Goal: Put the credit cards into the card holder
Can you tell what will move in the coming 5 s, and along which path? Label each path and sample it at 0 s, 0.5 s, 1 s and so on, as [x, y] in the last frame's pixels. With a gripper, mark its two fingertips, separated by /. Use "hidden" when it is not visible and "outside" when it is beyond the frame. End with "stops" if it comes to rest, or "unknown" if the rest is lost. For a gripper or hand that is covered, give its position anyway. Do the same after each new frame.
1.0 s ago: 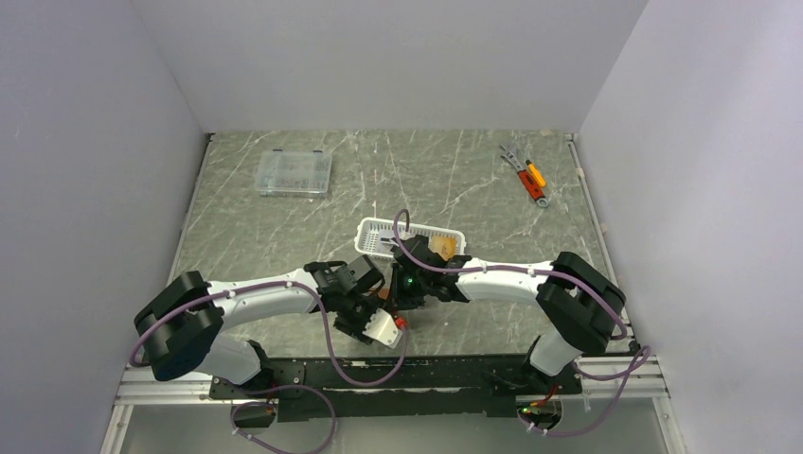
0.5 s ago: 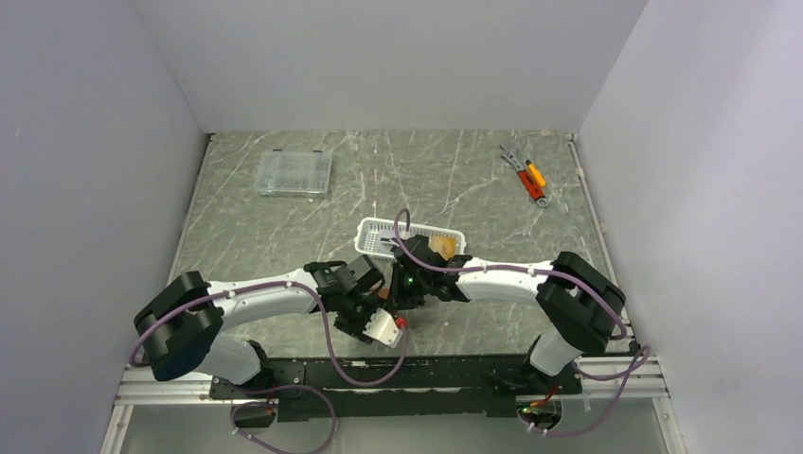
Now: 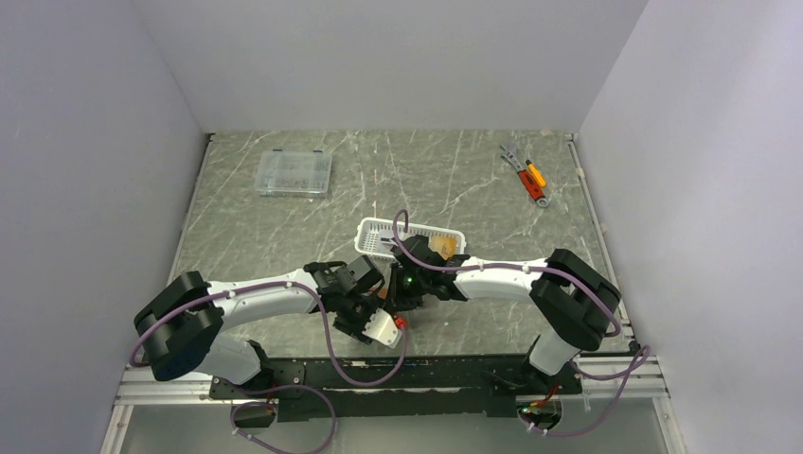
robot's left gripper: [370, 312]/[359, 330] [370, 312]/[360, 330] [370, 312]/[360, 329] [370, 312]/[360, 329] [370, 312]/[360, 329] [370, 311]/[360, 329] [370, 311]/[360, 329] [372, 311]/[362, 328] [371, 278]/[356, 314] [277, 206]/[299, 242] [254, 230]/[284, 240]
robot's right gripper: [382, 310]/[382, 310] [383, 307]/[383, 307] [382, 302]/[382, 302] [382, 303]/[382, 303] [382, 304]/[382, 304] [382, 304]/[382, 304] [382, 304]/[382, 304] [385, 305]/[385, 305] [381, 296]/[390, 299] [369, 222]/[398, 223] [518, 246]/[553, 259]

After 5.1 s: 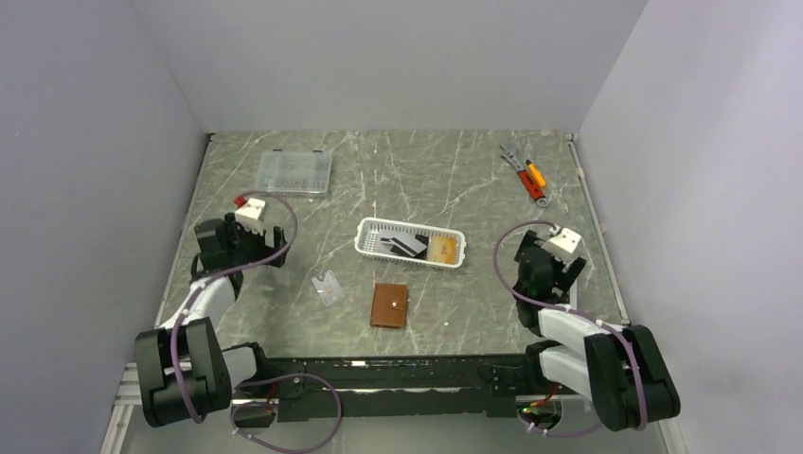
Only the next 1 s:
robot's left gripper: [258, 235]/[289, 244] [256, 218]/[289, 228] [263, 218]/[296, 229]
robot's right gripper: [537, 245]/[569, 263] [541, 229]/[572, 249] [525, 219]/[558, 231]

